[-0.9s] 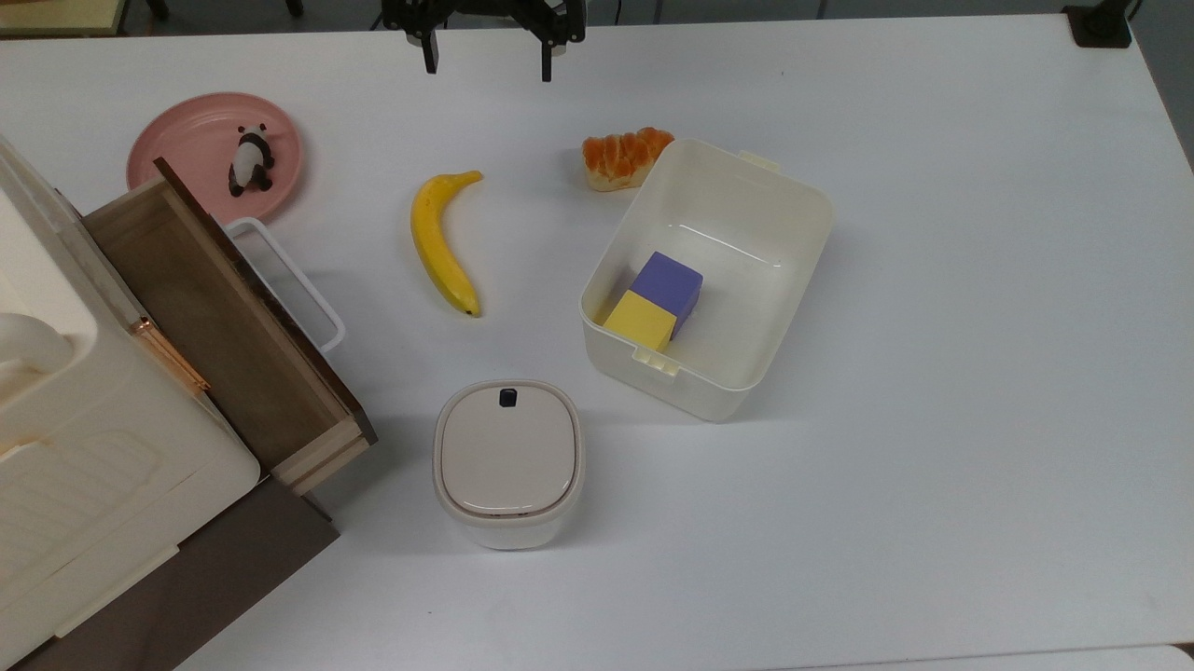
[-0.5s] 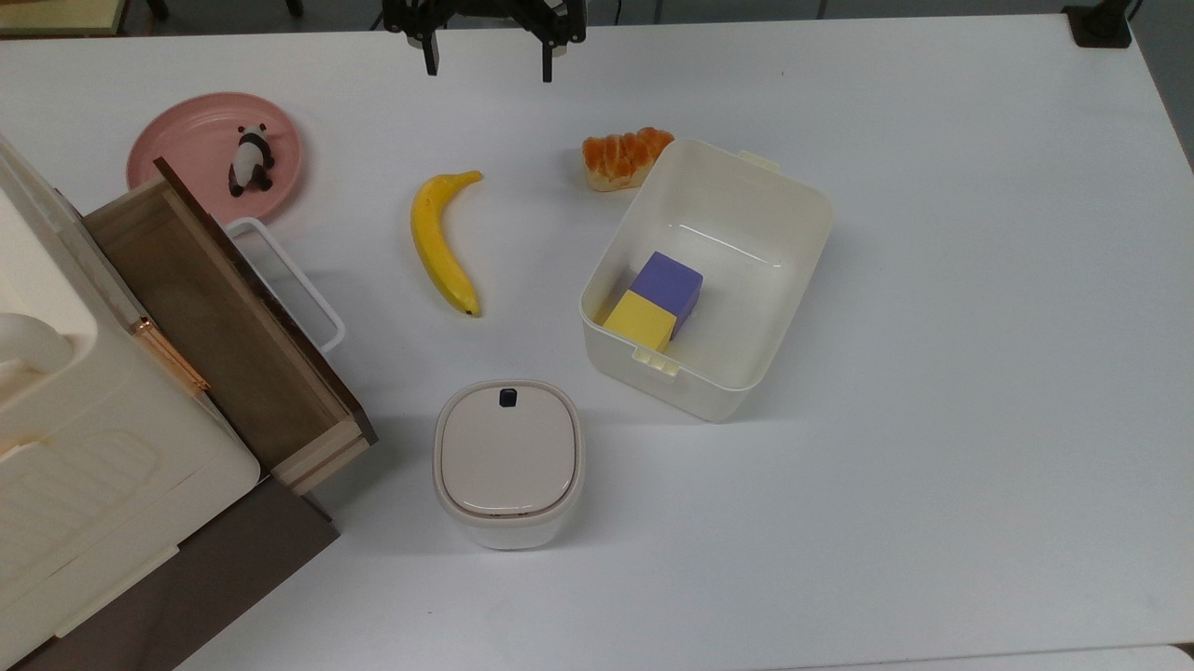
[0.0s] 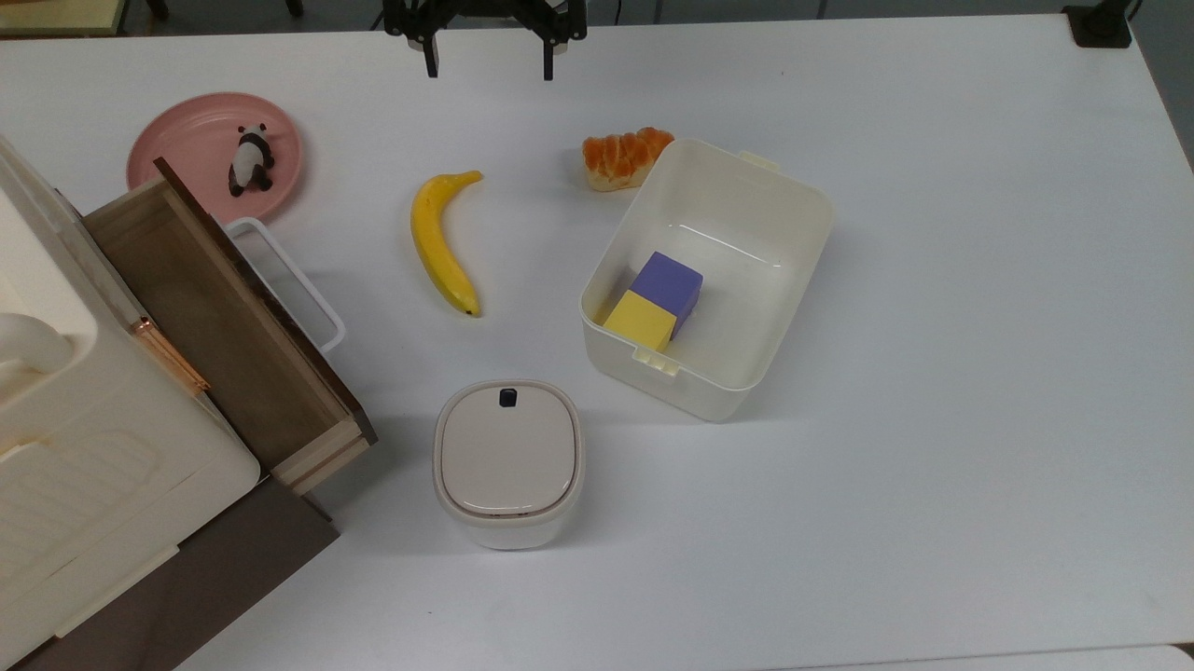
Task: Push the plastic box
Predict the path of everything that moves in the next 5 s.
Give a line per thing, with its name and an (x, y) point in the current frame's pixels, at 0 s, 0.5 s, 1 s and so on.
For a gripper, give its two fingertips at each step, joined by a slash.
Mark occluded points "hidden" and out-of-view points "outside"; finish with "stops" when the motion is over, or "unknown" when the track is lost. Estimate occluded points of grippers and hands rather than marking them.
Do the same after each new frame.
translucent white plastic box: (705, 280) (705, 280) (705, 280) (705, 280) (705, 280) (705, 280) (705, 280) (712, 284) (743, 303) (775, 323) (801, 338)
yellow cube: (640, 326) (640, 326) (640, 326) (640, 326) (640, 326) (640, 326) (640, 326) (645, 329) (670, 344) (700, 362) (721, 374)
purple cube: (666, 293) (666, 293) (666, 293) (666, 293) (666, 293) (666, 293) (666, 293) (672, 296) (700, 310) (730, 327) (754, 340)
gripper: (439, 70)/(542, 73) (455, 105)/(541, 69) (501, 143)/(561, 85) (526, 195)/(575, 137) (536, 207)/(579, 146) (559, 226)/(599, 164) (569, 233)/(607, 172) (594, 250)/(636, 192) (629, 275)/(671, 220) (660, 291)/(699, 235) (694, 307)/(730, 251)

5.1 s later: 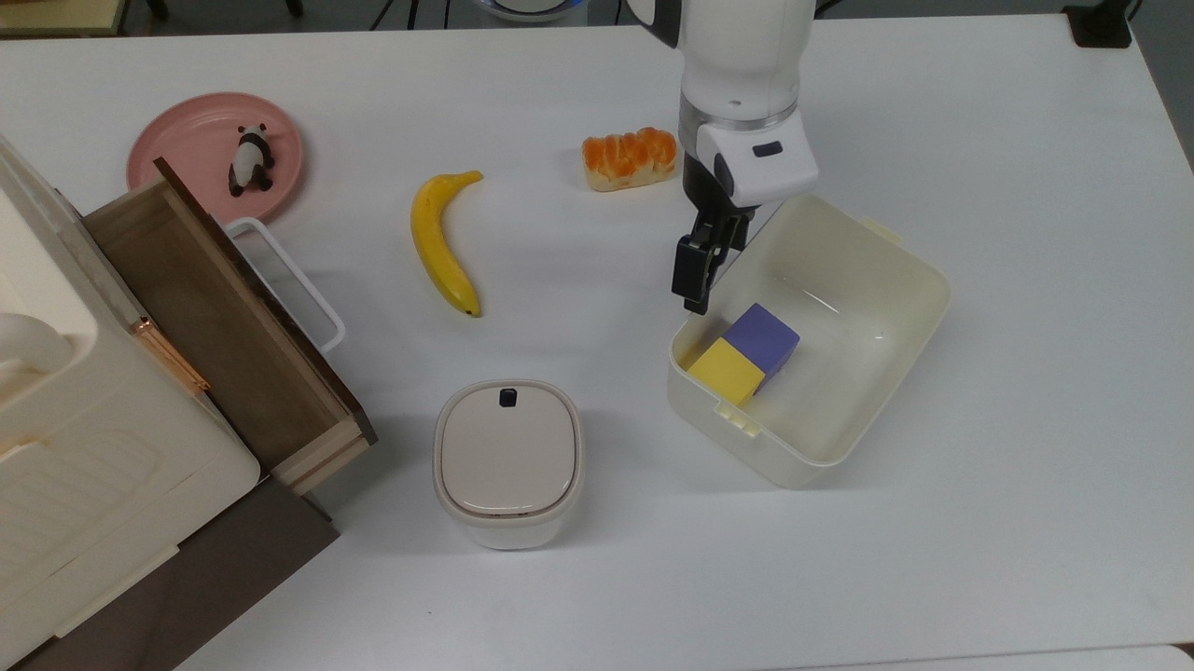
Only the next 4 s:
gripper: (699, 308)/(735, 251) (638, 209)/(687, 156) (466, 61)/(541, 20) (464, 10)/(566, 8) (447, 2)/(550, 2) (447, 0)/(550, 1) (450, 26)/(555, 25) (449, 39)/(554, 38) (449, 39)/(554, 39)

